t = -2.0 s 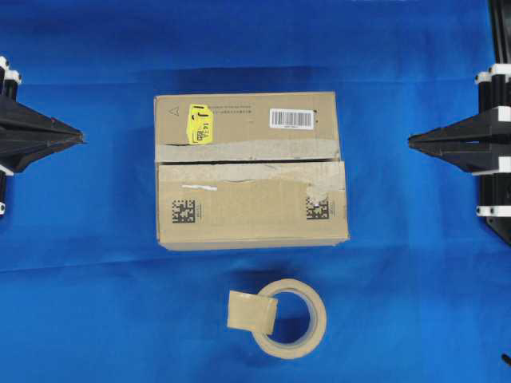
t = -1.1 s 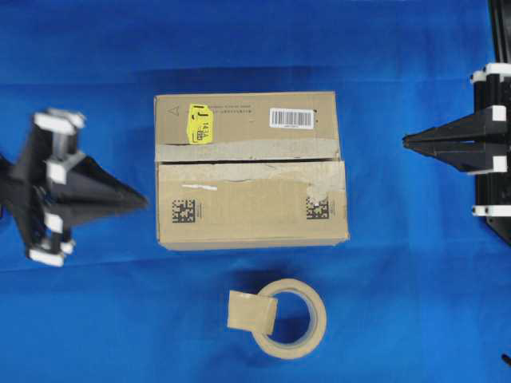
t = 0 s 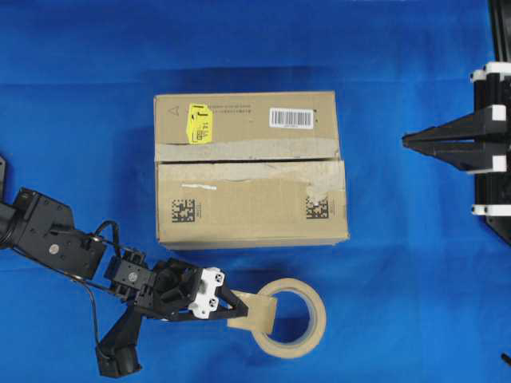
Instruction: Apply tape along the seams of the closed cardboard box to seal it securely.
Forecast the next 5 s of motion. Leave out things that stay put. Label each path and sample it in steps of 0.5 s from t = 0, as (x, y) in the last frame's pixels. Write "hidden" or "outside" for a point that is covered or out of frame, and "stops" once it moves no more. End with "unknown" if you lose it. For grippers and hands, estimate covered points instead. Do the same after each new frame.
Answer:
piece of brown tape: (252, 312) (254, 312) (252, 314) (294, 295) (301, 194) (283, 159) (267, 157) (253, 157) stops
robot's left gripper: (227, 312) (225, 307) (224, 306) (265, 295) (269, 176) (254, 150) (227, 156) (223, 158) stops
robot's right gripper: (428, 143) (427, 143) (425, 144) (423, 144) (416, 147) (412, 149) (402, 152) (389, 152) (333, 148) (284, 149) (263, 156)

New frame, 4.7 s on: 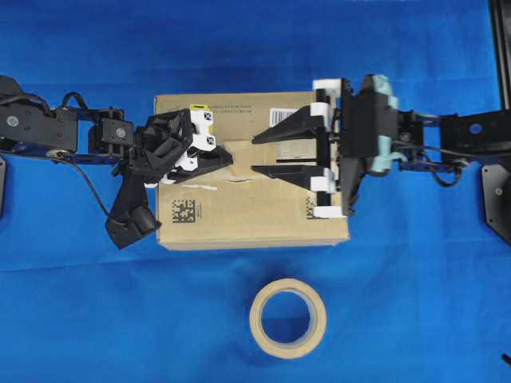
robot's left gripper: (221, 159) (220, 160) (219, 160) (221, 160) (224, 154) (231, 159) (221, 159) (216, 159) (222, 142) (221, 134) (232, 145)
robot's right gripper: (270, 151) (261, 158) (263, 151) (268, 153) (268, 153) (269, 157) (271, 160) (271, 160) (270, 159) (275, 130) (263, 135)

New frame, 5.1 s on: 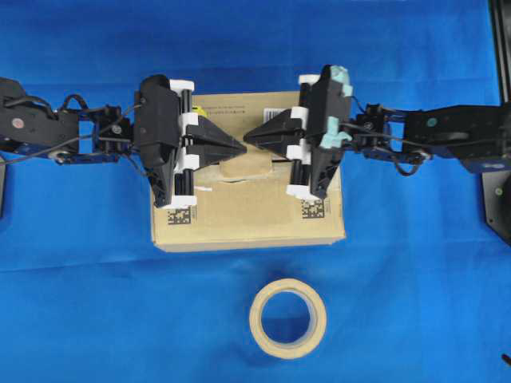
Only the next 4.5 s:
robot's left gripper: (233, 148) (228, 155) (207, 151) (223, 157) (232, 167) (220, 171) (206, 176) (190, 158) (103, 135) (47, 152)
robot's right gripper: (259, 137) (254, 151) (278, 155) (280, 153) (261, 162) (270, 171) (291, 181) (312, 167) (405, 153) (431, 169)

